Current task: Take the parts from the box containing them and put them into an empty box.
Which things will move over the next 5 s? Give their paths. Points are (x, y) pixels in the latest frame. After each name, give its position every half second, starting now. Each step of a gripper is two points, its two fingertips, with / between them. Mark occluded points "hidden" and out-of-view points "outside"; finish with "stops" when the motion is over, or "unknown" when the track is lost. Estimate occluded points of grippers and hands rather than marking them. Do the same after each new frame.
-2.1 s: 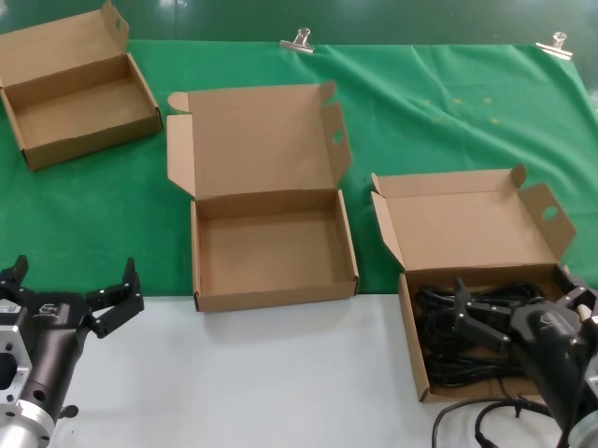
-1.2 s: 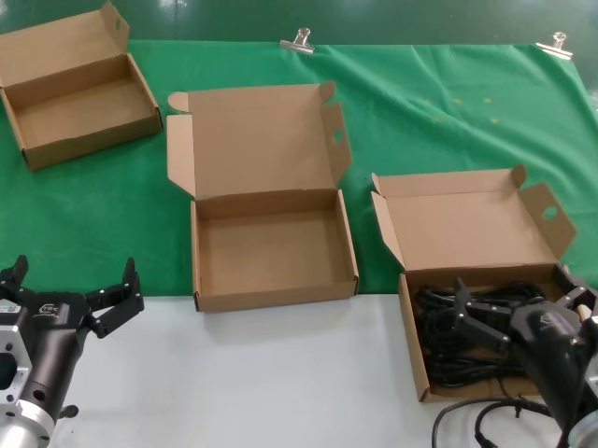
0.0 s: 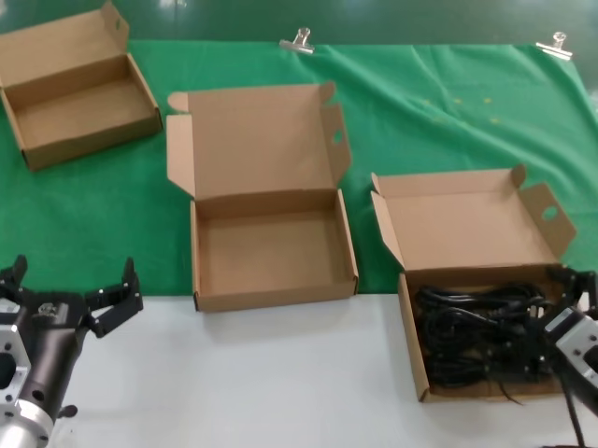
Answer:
coiled black power cord: (483, 324) (483, 324) (483, 324) (480, 323) (477, 318) (477, 308) (475, 299) (431, 268) (336, 212) (279, 203) (275, 205)
robot's right gripper: (480, 328)/(551, 264) (498, 333)/(549, 257) (496, 335)/(543, 260) (483, 334)/(524, 263) (477, 325)/(507, 273) (480, 319)/(498, 289) (479, 308)/(486, 296) (459, 279)/(465, 269) (343, 207)/(348, 196) (292, 204)/(295, 194) (283, 207)/(287, 197)

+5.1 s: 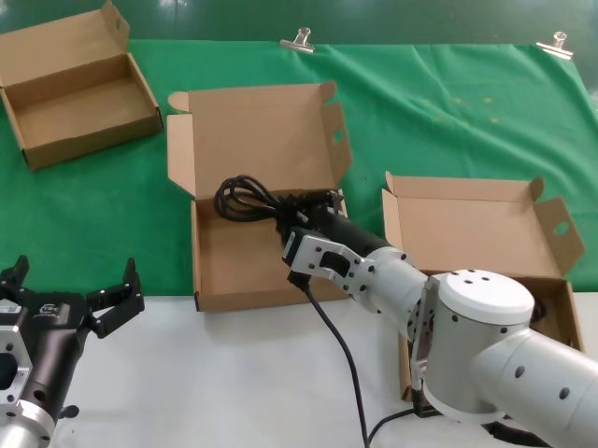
coiled black power cord: (274, 205) (258, 215) stops
robot's right gripper: (280, 210)/(285, 197) (279, 227)/(289, 200) (319, 249)/(352, 194) (311, 254)/(368, 184) (310, 238)/(387, 176) (336, 228)/(423, 181) (382, 236)/(475, 204) (441, 263)/(536, 247) (460, 276)/(556, 263) stops

